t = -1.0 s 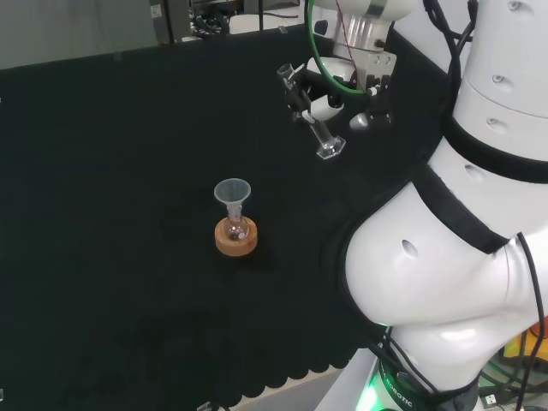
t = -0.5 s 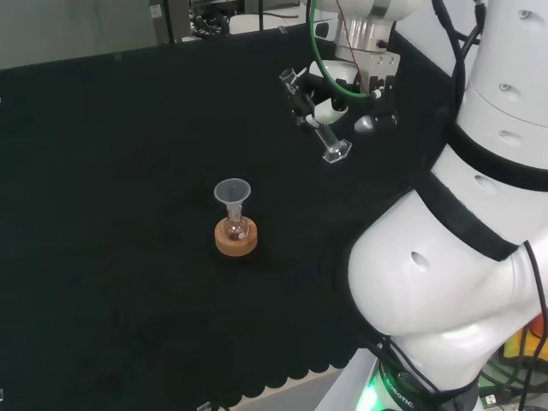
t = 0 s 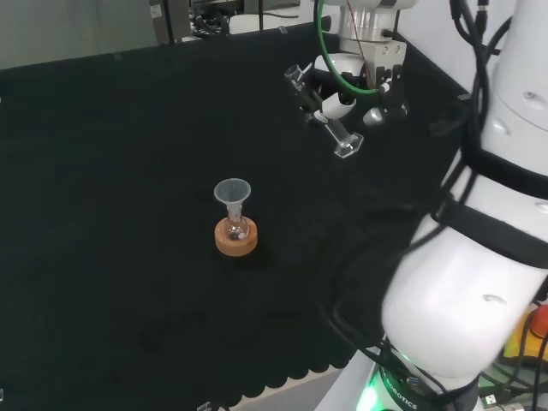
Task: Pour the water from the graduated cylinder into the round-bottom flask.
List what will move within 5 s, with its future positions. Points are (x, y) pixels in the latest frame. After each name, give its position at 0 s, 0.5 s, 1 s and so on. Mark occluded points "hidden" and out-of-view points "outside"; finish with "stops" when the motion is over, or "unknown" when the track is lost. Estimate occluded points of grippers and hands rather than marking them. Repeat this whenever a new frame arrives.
clear glass graduated cylinder: (322, 110) (292, 135) (276, 156) (312, 160) (319, 167) (315, 172) (312, 176) (306, 177) (304, 178) stops
robot's hand: (314, 116) (279, 147) (267, 163) (307, 168) (311, 178) (314, 181) (309, 185) (305, 187) (302, 186) (300, 186) (298, 187)

